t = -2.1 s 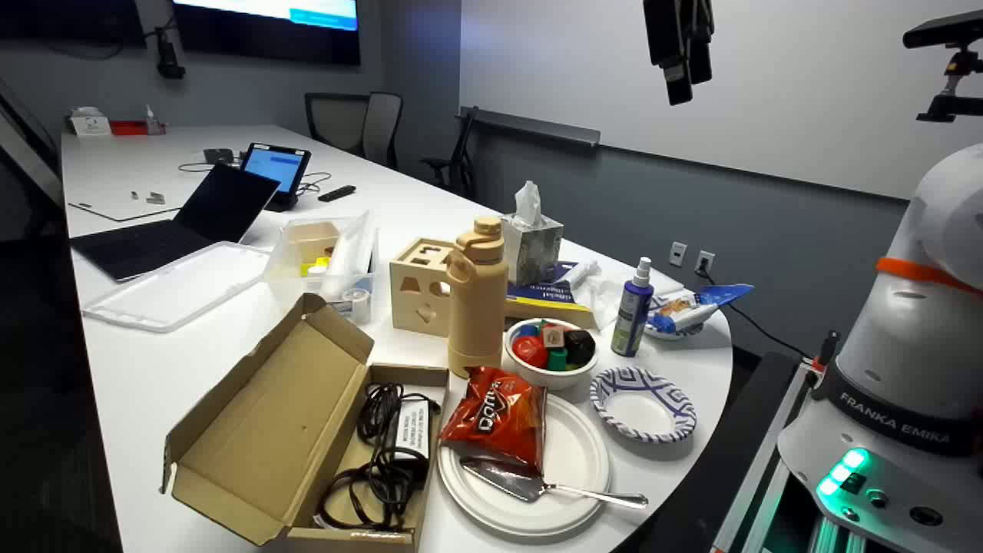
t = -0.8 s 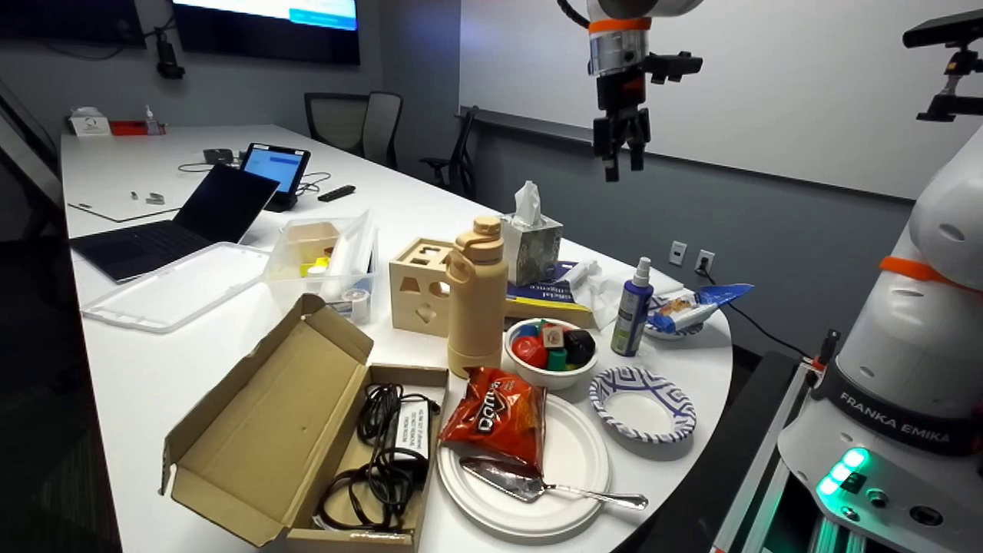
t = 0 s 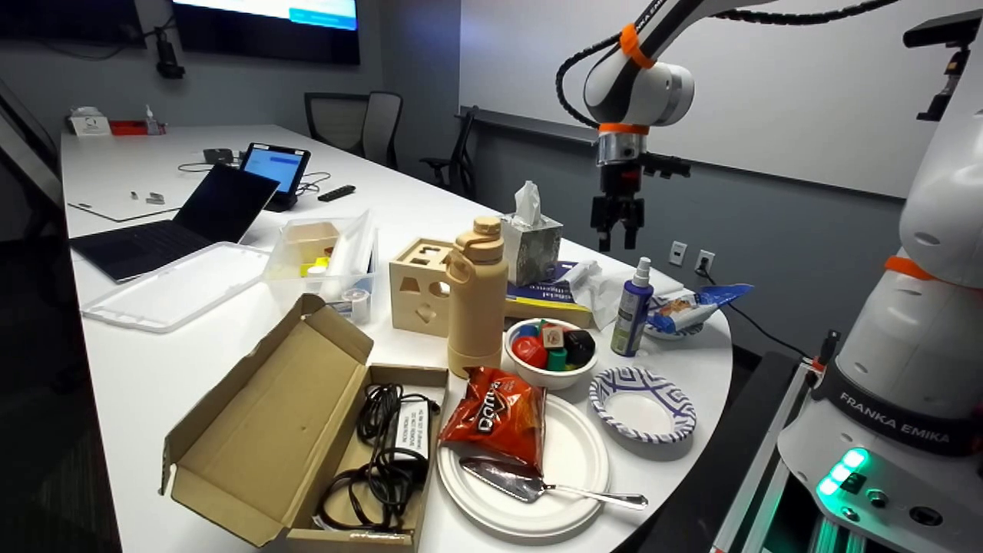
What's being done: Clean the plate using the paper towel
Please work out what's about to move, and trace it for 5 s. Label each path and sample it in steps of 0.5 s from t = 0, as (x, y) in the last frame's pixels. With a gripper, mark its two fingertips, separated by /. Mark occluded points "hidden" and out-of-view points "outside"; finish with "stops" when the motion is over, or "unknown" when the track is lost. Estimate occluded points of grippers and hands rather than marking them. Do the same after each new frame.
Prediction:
white paper towel: (599, 292) (599, 292) (599, 292) (600, 293) (601, 287) (603, 265) (606, 245) (617, 250) (652, 296) (665, 320) (668, 334)
gripper: (630, 250)/(607, 253) (619, 265)/(598, 269) (614, 276)/(593, 280) (611, 288)/(598, 290) (603, 290)/(601, 290) (604, 272)/(603, 272) (609, 222)/(609, 222) (619, 227)/(619, 226) (656, 275)/(656, 274) (663, 297)/(663, 297) (673, 315)/(673, 315)

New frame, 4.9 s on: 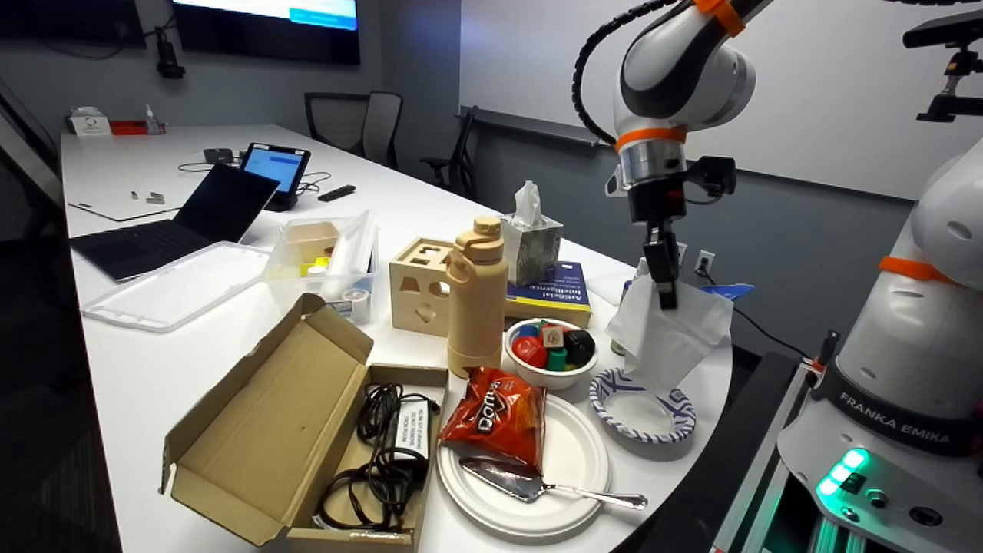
white paper towel: (668, 327) (668, 353) (663, 372) (658, 384) (656, 387) (657, 396) (657, 406) (647, 408) (644, 409) (642, 410) (629, 408)
gripper: (671, 309)/(671, 309) (671, 335)/(671, 335) (669, 354)/(670, 354) (667, 373)/(667, 373) (662, 371)/(662, 371) (658, 387)/(658, 387) (655, 405)/(656, 405) (638, 408)/(638, 408) (631, 406)/(631, 406) (639, 413)/(639, 414) (622, 414)/(622, 415)

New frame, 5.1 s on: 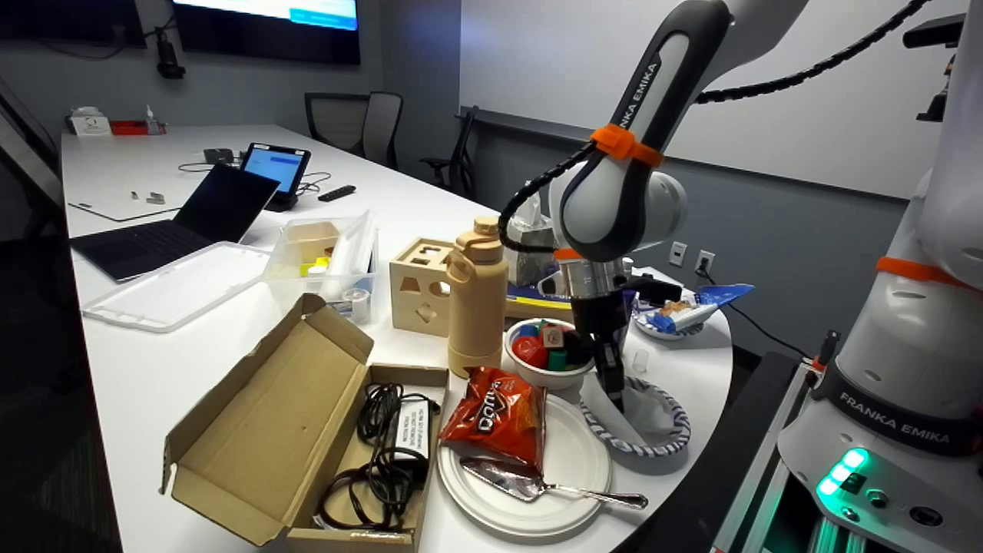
white paper towel: (625, 407) (629, 405) (645, 415) (633, 413) (632, 410) (649, 415) (647, 410) (628, 391) (602, 338) (576, 283) (568, 259)
blue patterned paper plate: (634, 416) (637, 412) (653, 421) (641, 420) (640, 415) (655, 418) (653, 419) (635, 412) stops
gripper: (617, 411)/(617, 412) (618, 405)/(618, 406) (633, 415)/(634, 416) (619, 418)/(619, 419) (617, 410)/(617, 410) (641, 413)/(641, 414) (629, 414)/(629, 414) (618, 388)/(618, 388) (637, 349)/(637, 350) (602, 280)/(602, 280) (557, 220)/(556, 220)

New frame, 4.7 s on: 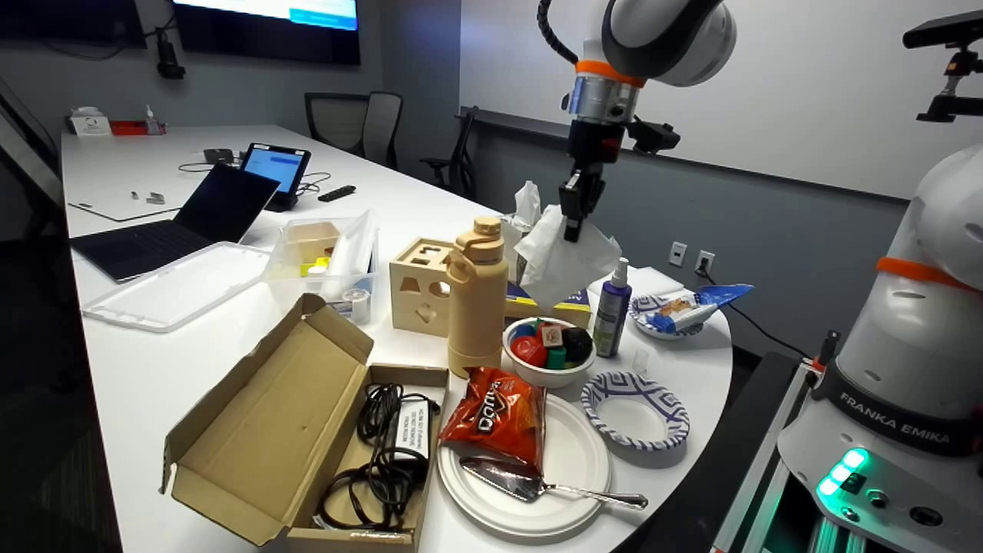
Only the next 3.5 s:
white paper towel: (564, 257) (572, 261) (580, 266) (585, 273) (586, 280) stops
gripper: (573, 243)/(573, 243) (563, 226)/(563, 226) (589, 248)/(589, 248) (595, 269)/(594, 270) (595, 271)/(583, 277) (613, 261)/(582, 273) (631, 259)/(597, 275) (628, 247)/(590, 263)

